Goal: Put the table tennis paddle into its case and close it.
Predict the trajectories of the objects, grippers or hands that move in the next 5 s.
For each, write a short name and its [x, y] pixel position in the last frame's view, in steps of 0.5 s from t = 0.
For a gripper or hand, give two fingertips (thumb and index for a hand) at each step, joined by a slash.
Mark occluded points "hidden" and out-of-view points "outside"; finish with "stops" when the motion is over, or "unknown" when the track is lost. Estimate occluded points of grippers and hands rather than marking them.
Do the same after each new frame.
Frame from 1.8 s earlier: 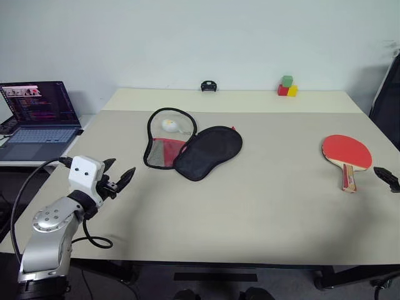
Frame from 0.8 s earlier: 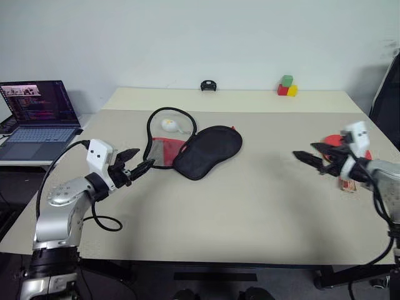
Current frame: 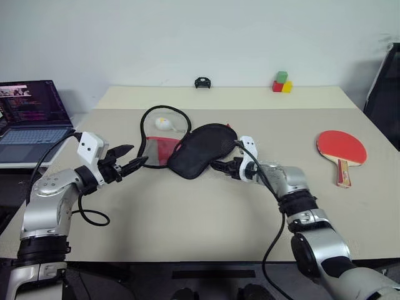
black and red paddle case: [184, 144] [181, 144] [183, 145] [202, 154] [225, 157] [235, 156] [236, 156] [235, 157] [234, 157] [232, 158] [231, 161]
white duck zipper charm: [164, 124] [160, 125] [161, 125] [175, 130] [194, 135] [202, 136] [202, 136] stops
left gripper: [134, 146]/[149, 157] [134, 146]/[149, 157] [136, 147]/[151, 158] [151, 142]/[164, 155] [166, 142]/[178, 155] [170, 142]/[182, 156] [172, 142]/[183, 156] [175, 142]/[186, 156] [179, 142]/[190, 156] [181, 142]/[191, 155] [184, 142]/[195, 156]
right gripper: [209, 164]/[219, 164] [180, 165]/[190, 167] [191, 166]/[196, 168] [218, 176]/[221, 177] [249, 178]/[251, 179] [265, 175]/[267, 176] [270, 173]/[273, 174] [275, 169]/[278, 170] [269, 165]/[275, 168] [256, 171]/[264, 173] [258, 178]/[260, 179]

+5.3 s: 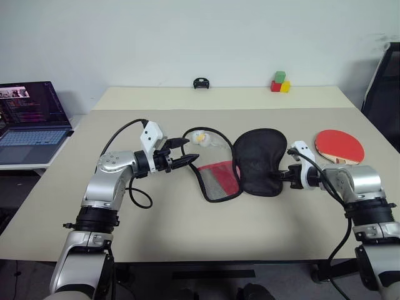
red table tennis paddle: [340, 152] [341, 152] [342, 152] [341, 152] [337, 151] [334, 151] [332, 149] [323, 142] [274, 145] [267, 145] [261, 145]
left gripper: [190, 140]/[199, 155] [191, 140]/[201, 155] [191, 140]/[201, 155] [204, 138]/[213, 153] [210, 138]/[219, 153] [211, 138]/[219, 153] [207, 140]/[215, 155] [203, 143]/[212, 157] stops
right gripper: [269, 175]/[271, 176] [269, 169]/[272, 171] [275, 165]/[281, 167] [311, 159]/[329, 160] [324, 163]/[343, 162] [321, 164]/[340, 163] [328, 165]/[338, 164] [322, 161]/[331, 161] [277, 165]/[286, 163] [269, 165]/[278, 164] [263, 165]/[272, 163]

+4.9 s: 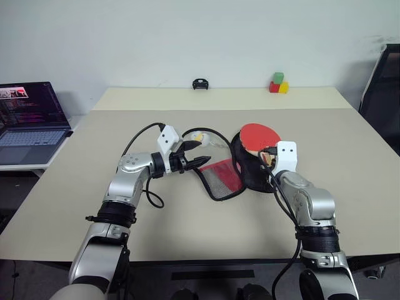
red table tennis paddle: [262, 144] [258, 146] [257, 151] [257, 154] [258, 154] stops
black and red paddle case: [234, 163] [234, 163] [234, 163] [234, 162] [234, 163] [234, 163] [238, 163] [239, 162] [257, 158] [262, 159] [261, 159]
left gripper: [202, 143]/[211, 157] [202, 142]/[212, 157] [202, 143]/[211, 157] [202, 144]/[211, 158] [194, 146]/[204, 159] [189, 146]/[201, 158] [186, 152]/[197, 163] [194, 156]/[206, 166] [232, 141]/[242, 154] [249, 137]/[261, 150] [227, 132]/[238, 144]
right gripper: [264, 164]/[273, 163] [261, 166]/[269, 164] [260, 171]/[269, 169] [252, 171]/[274, 169] [256, 156]/[278, 148] [275, 161]/[290, 144] [272, 162]/[286, 146] [271, 163]/[286, 146] [278, 162]/[293, 145] [279, 162]/[296, 147] [275, 163]/[292, 154]

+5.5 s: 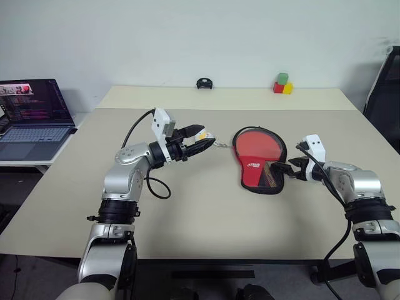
red table tennis paddle: [259, 154] [255, 153] [252, 152] [231, 165] [232, 177] [233, 188] [235, 194] stops
black and red paddle case: [260, 159] [256, 158] [252, 156] [231, 169] [232, 183] [234, 196] [235, 203] stops
white duck zipper charm: [204, 137] [200, 137] [197, 138] [197, 139] [202, 143] [204, 149] [205, 153] stops
left gripper: [205, 127]/[216, 139] [201, 126]/[213, 138] [190, 141]/[200, 152] [180, 182]/[186, 199] [183, 187]/[188, 203] [185, 191]/[189, 207] [186, 193]/[190, 211] [188, 196]/[192, 214] [191, 194]/[194, 212] [190, 186]/[195, 202] [189, 184]/[195, 199]
right gripper: [271, 164]/[288, 161] [266, 166]/[280, 164] [262, 165]/[267, 166] [242, 178]/[246, 179] [243, 192]/[246, 193] [244, 206]/[247, 208] [245, 214]/[249, 215] [246, 215]/[251, 216] [260, 219]/[275, 212] [242, 182]/[258, 175] [231, 177]/[246, 168]

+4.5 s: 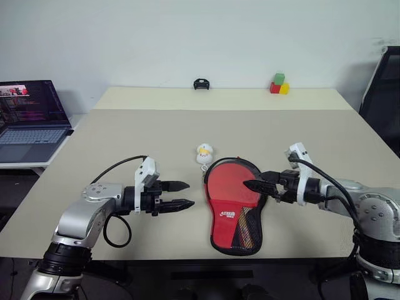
left gripper: [190, 186]/[195, 202] [189, 184]/[195, 199] [188, 182]/[195, 197] [189, 181]/[196, 196] [189, 181]/[196, 197] [189, 179]/[196, 195] [187, 176]/[195, 191] [186, 167]/[194, 180] [191, 139]/[203, 148] [199, 148]/[214, 157] [203, 153]/[217, 162]
right gripper: [242, 182]/[258, 175] [231, 177]/[246, 168] [226, 170]/[240, 161] [232, 164]/[247, 158] [228, 171]/[242, 163] [226, 177]/[239, 167] [220, 184]/[232, 172] [215, 191]/[228, 174] stops

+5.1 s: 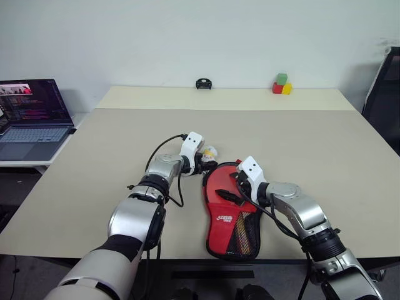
white duck zipper charm: [209, 156] [216, 152] [223, 148] [228, 147] [234, 143] hidden hidden hidden [265, 167] stops
white handheld controller: hidden hidden hidden hidden [14, 133] [41, 160] [14, 180] hidden hidden hidden hidden
left gripper: [204, 154]/[217, 163] [215, 156]/[221, 159] [221, 152]/[226, 154] [225, 151]/[230, 153] [232, 150]/[236, 153] [247, 160]/[251, 162] [253, 167]/[256, 170] [236, 151]/[246, 155] [220, 141]/[233, 151] [224, 163]/[232, 181] [239, 176]/[246, 194]
right gripper: [215, 191]/[229, 174] [217, 193]/[232, 176] [219, 196]/[235, 178] [219, 200]/[236, 184] [215, 207]/[233, 192] [208, 218]/[226, 201] [207, 218]/[225, 201] [208, 218]/[226, 200] [214, 214]/[229, 197] [229, 202]/[242, 187] [254, 183]/[269, 172]
human hand: outside outside outside outside outside [41, 146]/[68, 155] [16, 167]/[42, 172] outside outside outside outside

